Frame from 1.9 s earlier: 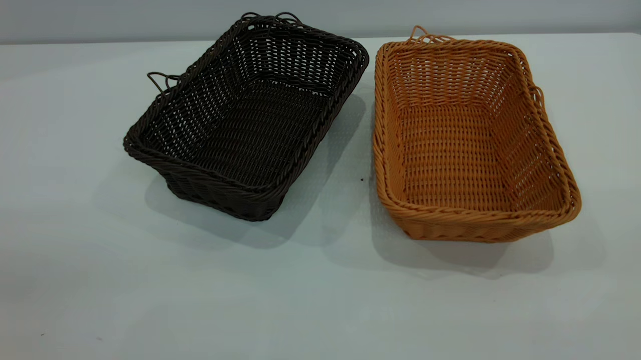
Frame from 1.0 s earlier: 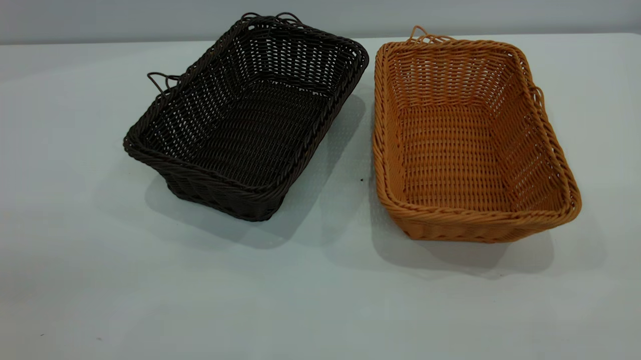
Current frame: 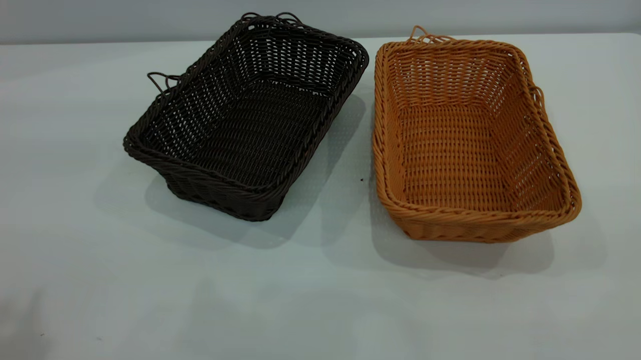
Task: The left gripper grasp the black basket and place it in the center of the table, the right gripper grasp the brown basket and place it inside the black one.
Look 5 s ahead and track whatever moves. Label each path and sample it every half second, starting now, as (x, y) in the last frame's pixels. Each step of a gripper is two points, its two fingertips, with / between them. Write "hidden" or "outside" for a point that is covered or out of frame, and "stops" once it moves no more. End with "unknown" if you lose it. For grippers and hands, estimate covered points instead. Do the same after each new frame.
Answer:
black wicker basket: (247, 118) (247, 118) (247, 118) (247, 118) (234, 102) (198, 58) (207, 69) (223, 88) (255, 116) (323, 163) (342, 177)
brown wicker basket: (469, 141) (469, 141) (469, 141) (469, 141) (469, 141) (469, 141) (503, 95) (542, 43) (570, 8) (572, 10) (551, 25)
left gripper: outside outside (226, 68)/(180, 56) (231, 96)/(192, 87) (206, 80)/(185, 75) (162, 27)/(146, 23) (183, 30)/(168, 24) (213, 41)/(199, 34) (257, 63)/(244, 55) (332, 108)/(318, 100) outside
right gripper: outside outside outside outside (520, 101)/(563, 173) (467, 164)/(502, 237) (506, 119)/(531, 180) (559, 58)/(574, 105) (601, 16)/(611, 52) (620, 13)/(633, 44) (622, 51)/(639, 68)

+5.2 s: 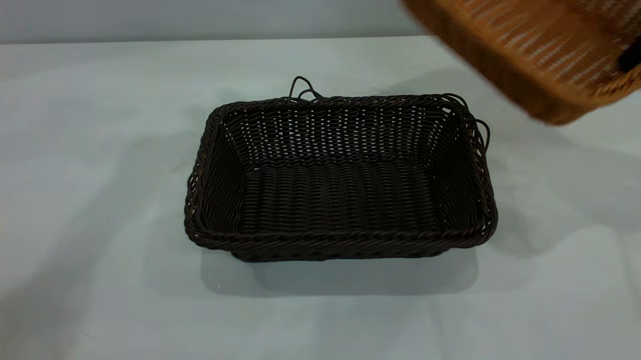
brown wicker basket: (541, 32) (401, 75) (362, 125) (354, 136) (352, 140) (350, 144) stops
right gripper: (620, 68)/(639, 80) (530, 95)/(573, 88) (489, 138)/(527, 119) outside outside outside outside outside outside outside outside

